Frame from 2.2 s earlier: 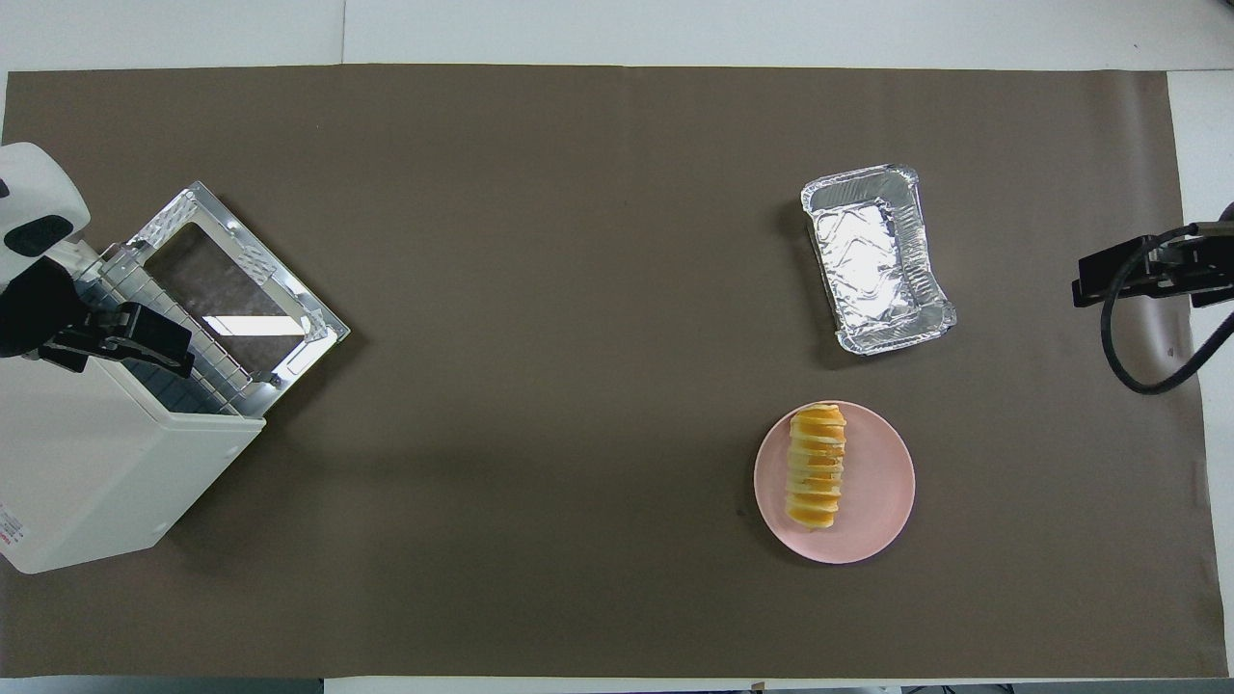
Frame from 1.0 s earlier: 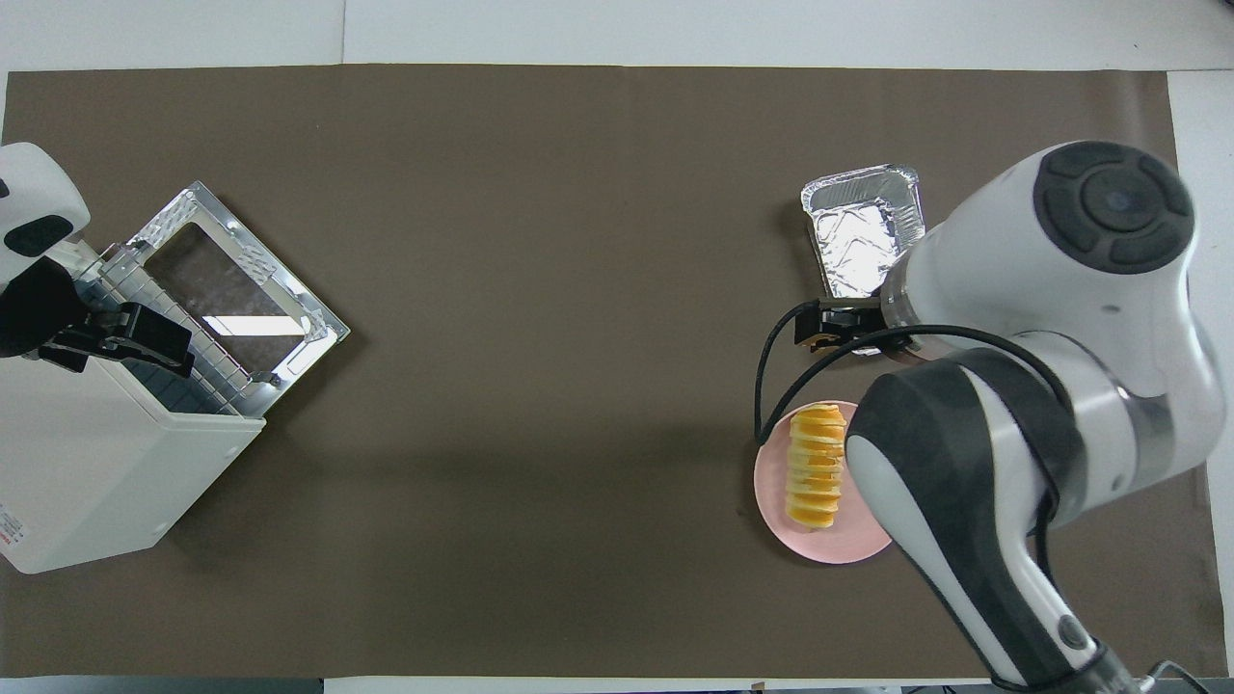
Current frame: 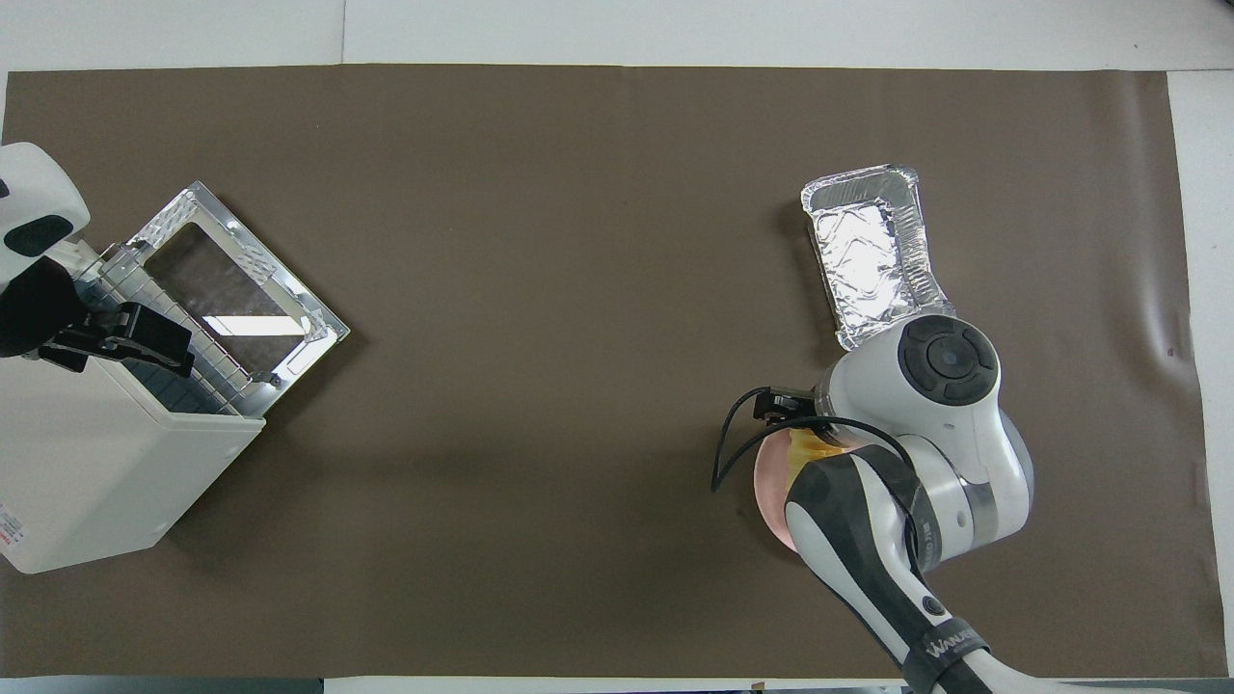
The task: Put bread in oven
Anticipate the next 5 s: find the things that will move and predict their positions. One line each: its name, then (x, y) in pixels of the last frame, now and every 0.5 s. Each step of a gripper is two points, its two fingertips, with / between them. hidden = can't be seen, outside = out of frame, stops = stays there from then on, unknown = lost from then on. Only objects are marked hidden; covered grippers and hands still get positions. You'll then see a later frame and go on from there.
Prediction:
ridged yellow bread loaf: (816, 465) (812, 465) (808, 445) (839, 362) (876, 275) (864, 272) (867, 272) (858, 274) stops
robot's right gripper: (846, 434)/(776, 418) (838, 453)/(787, 442) (810, 444)/(799, 442) (873, 320)/(865, 320) (881, 256)/(874, 258) (852, 259)/(845, 261) (879, 255)/(873, 258) (882, 253)/(857, 262) (929, 228)/(864, 249) (950, 248)/(896, 263) (924, 262)/(908, 267)

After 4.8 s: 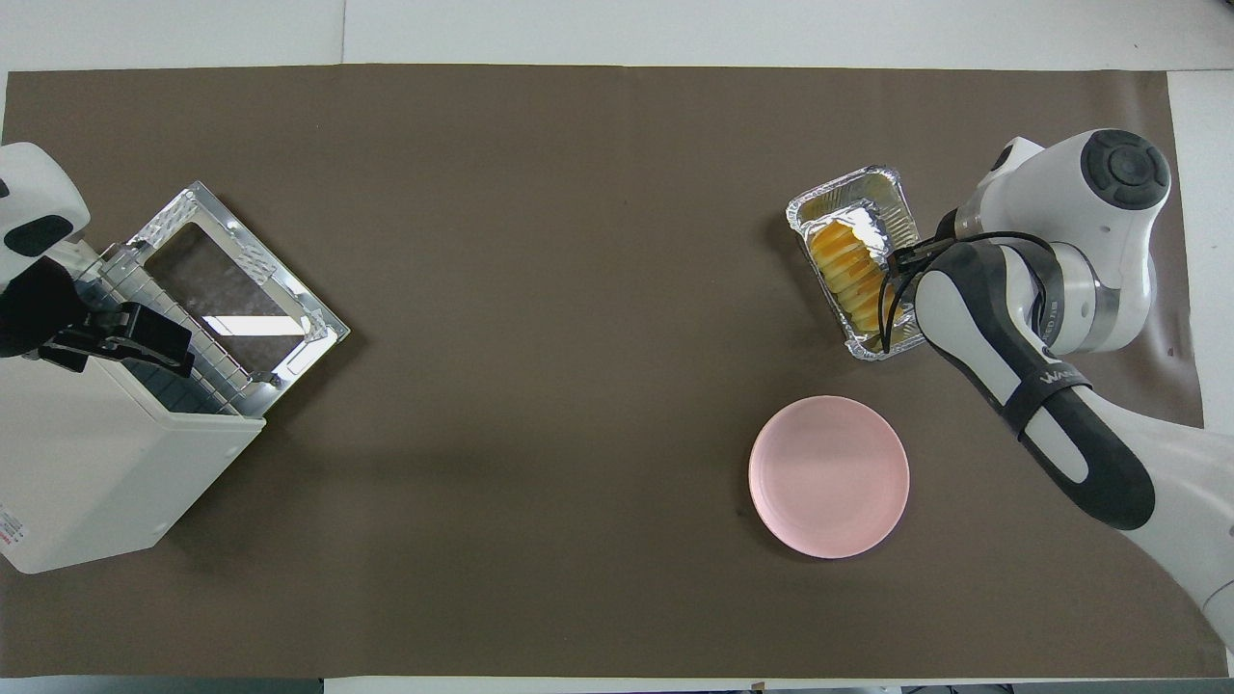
ridged yellow bread loaf: (850, 276) (850, 273) (810, 262) (608, 315) (571, 321) (569, 318) (586, 324) stops
aluminium foil tray: (872, 262) (871, 260) (826, 249) (617, 303) (580, 313) (579, 310) (593, 314) stops
robot's right gripper: (938, 257)/(900, 267) (915, 263)/(914, 264) (842, 253)/(841, 253) (676, 319)/(675, 319) (629, 339)/(627, 339) (628, 332)/(624, 331) (766, 280)/(711, 280) (1032, 235)/(932, 242) (1206, 293)/(1088, 294) (1173, 308)/(1063, 309) (1171, 315)/(1062, 315)

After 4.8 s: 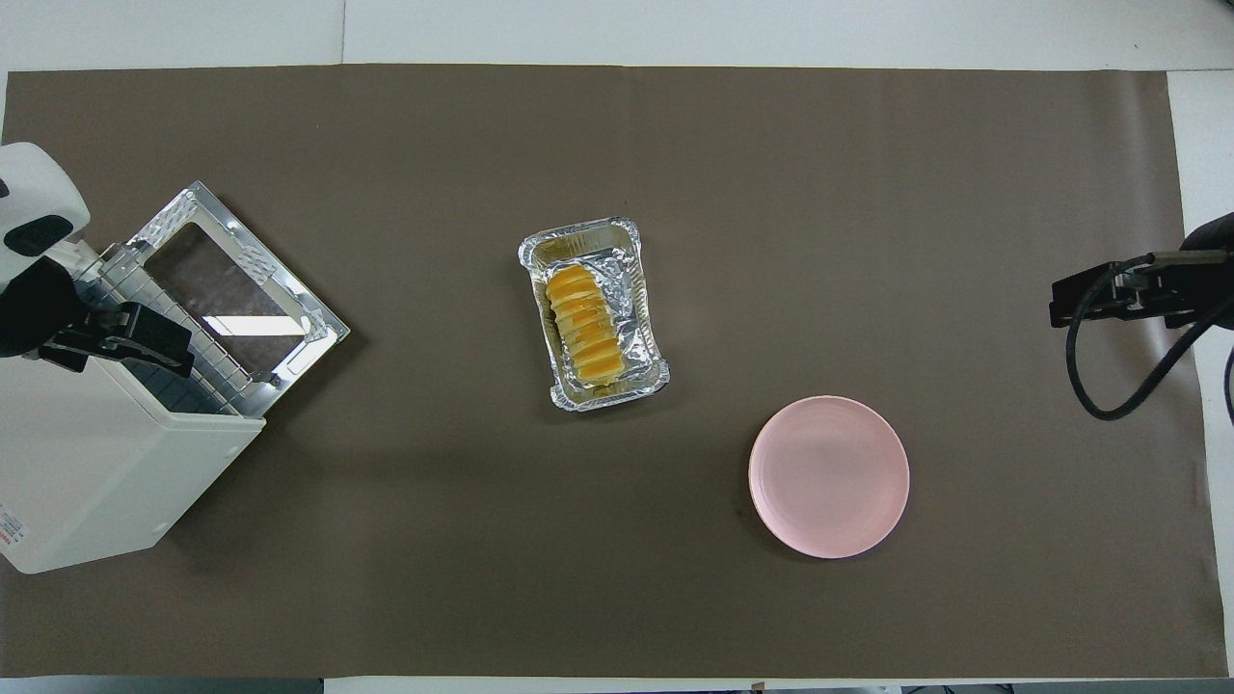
robot's left gripper: (179, 363)/(79, 359) (179, 363)/(79, 359) (184, 358)/(83, 354) (193, 347)/(92, 341) (354, 299)/(259, 291) (575, 275)/(491, 280) (662, 285)/(588, 298) (683, 302)/(618, 311) (673, 306)/(620, 315) (673, 319)/(638, 326) (654, 330)/(653, 331)

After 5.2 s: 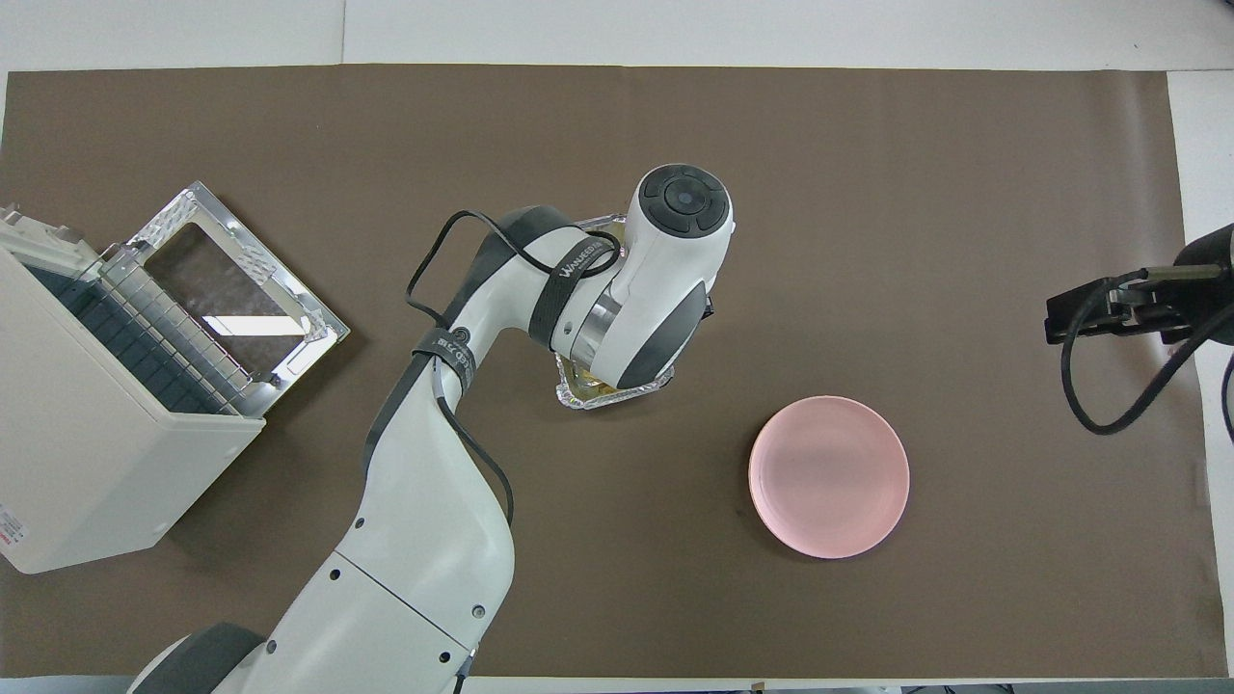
ridged yellow bread loaf: (590, 320) (538, 311) (345, 257) (236, 254) (209, 273) (154, 300) (124, 319) (113, 331) (117, 336) (126, 342) (127, 343)
aluminium foil tray: (596, 310) (543, 301) (349, 249) (236, 248) (207, 269) (154, 293) (124, 306) (109, 314) (111, 319) stops
robot's left gripper: (643, 330)/(641, 330) (563, 298)/(562, 299) (415, 234)/(413, 234) (301, 224)/(300, 225) (259, 258)/(258, 259) (222, 278)/(220, 279) (191, 293)/(189, 293) (170, 306)/(169, 307) (171, 317)/(169, 318) (188, 298)/(141, 329) (191, 252)/(112, 293)

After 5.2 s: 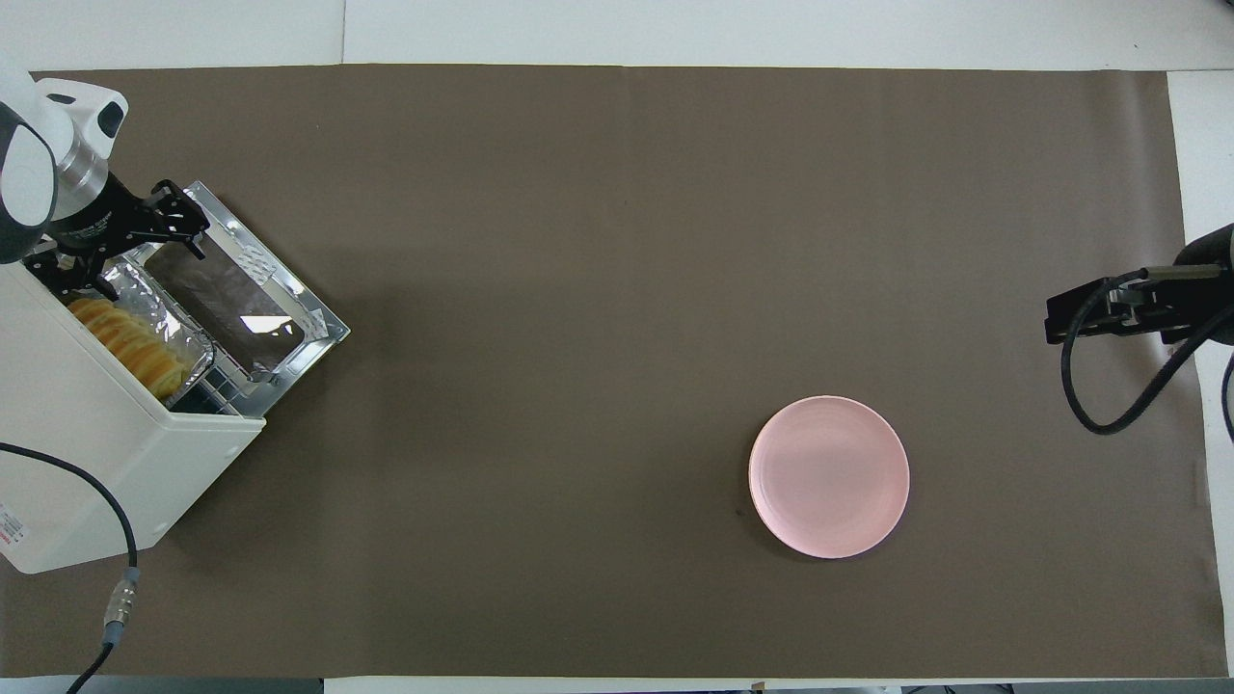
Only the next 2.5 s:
robot's left gripper: (192, 246)/(108, 278) (140, 276)/(40, 285) (151, 332)/(49, 325) (145, 353)/(45, 344) (175, 343)/(77, 329) (186, 348)/(90, 334)

